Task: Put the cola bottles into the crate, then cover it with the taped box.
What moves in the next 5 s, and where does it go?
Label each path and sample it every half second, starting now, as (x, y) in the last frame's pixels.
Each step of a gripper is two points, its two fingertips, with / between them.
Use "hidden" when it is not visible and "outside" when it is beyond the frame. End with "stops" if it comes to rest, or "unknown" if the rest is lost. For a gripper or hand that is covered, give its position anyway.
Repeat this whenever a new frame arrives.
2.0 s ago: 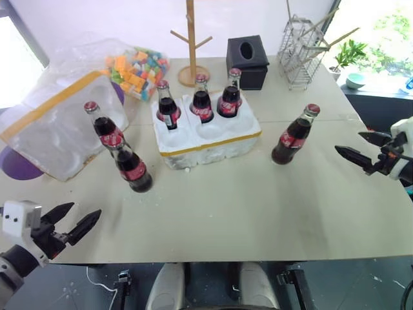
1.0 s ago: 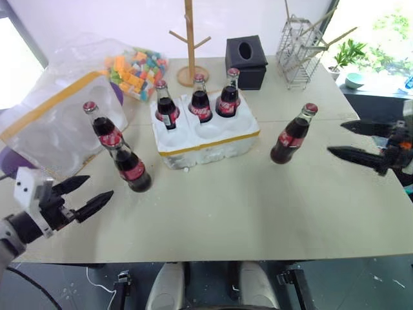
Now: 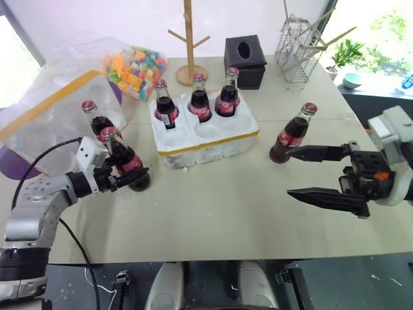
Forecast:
glass cola bottle: (127, 161) (161, 78) (210, 101) (215, 113) (209, 118) stops
glass cola bottle: (107, 131) (115, 128) (110, 127) (112, 127) (107, 128) (111, 128) (114, 127) (106, 132) (120, 83) (166, 110) (171, 124)
white foam box with yellow tape: (59, 125) (66, 120) (62, 119) (63, 118) (58, 121) (61, 120) stops
left gripper: (125, 152)/(149, 169) (166, 77)/(190, 89) (217, 99)/(230, 112) (218, 113)/(229, 130) (182, 98)/(200, 121) (124, 110)/(150, 126) (103, 118)/(127, 130) (103, 125)/(125, 134) (127, 79)/(147, 90) (170, 109)/(185, 123) (172, 106)/(187, 125)
right gripper: (285, 152)/(286, 191) (281, 154)/(278, 188) (286, 147)/(274, 171) (278, 145)/(267, 169) (270, 143)/(258, 168) (267, 141)/(255, 166) (266, 140)/(255, 164) (265, 143)/(255, 168) (263, 155)/(255, 182) (263, 158)/(254, 184) (272, 147)/(259, 167)

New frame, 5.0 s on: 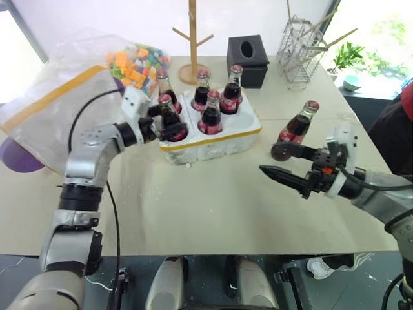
glass cola bottle: (210, 119) (206, 119) (206, 119) (202, 118) (204, 118) (205, 118) (198, 119) stops
glass cola bottle: (171, 124) (170, 126) (170, 126) (165, 127) (167, 127) (168, 127) (161, 128) stops
glass cola bottle: (293, 133) (289, 132) (289, 132) (299, 102) (261, 102) (237, 110) (228, 112) stops
white foam box with yellow tape: (61, 120) (57, 123) (57, 123) (50, 125) (52, 124) (53, 124) (47, 127) (44, 127) (42, 128) (43, 127) (48, 114)
left gripper: (172, 106)/(187, 125) (165, 130)/(177, 160) (192, 133)/(203, 165) (190, 131)/(203, 162) (182, 124)/(196, 155) (174, 121)/(188, 152) (32, 127)/(51, 153) outside outside (3, 162)/(15, 180) (11, 149)/(22, 162)
right gripper: (272, 147)/(259, 167) (314, 137)/(290, 143) (294, 130)/(270, 138) (297, 105)/(276, 112) (260, 106)/(243, 116) (240, 106)/(221, 120) (289, 96)/(272, 124) (265, 103)/(257, 133) (270, 105)/(259, 133) (273, 99)/(261, 128) (275, 103)/(262, 132)

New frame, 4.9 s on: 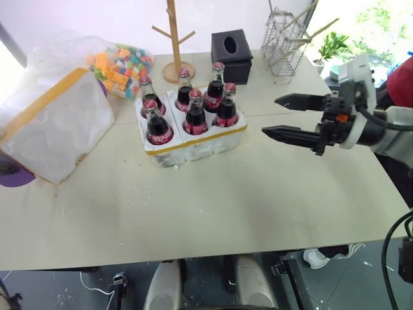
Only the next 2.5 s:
white foam box with yellow tape: (46, 124) (53, 76) (158, 50) (185, 75) (196, 95) (197, 99)
left gripper: (9, 157)/(21, 170) (19, 118)/(30, 131) (84, 61)/(87, 76) (121, 78)/(125, 93) (124, 92)/(129, 111) (109, 114)/(122, 141)
right gripper: (274, 101)/(261, 130) (276, 114)/(263, 141) (279, 119)/(264, 144) (284, 113)/(267, 135) stops

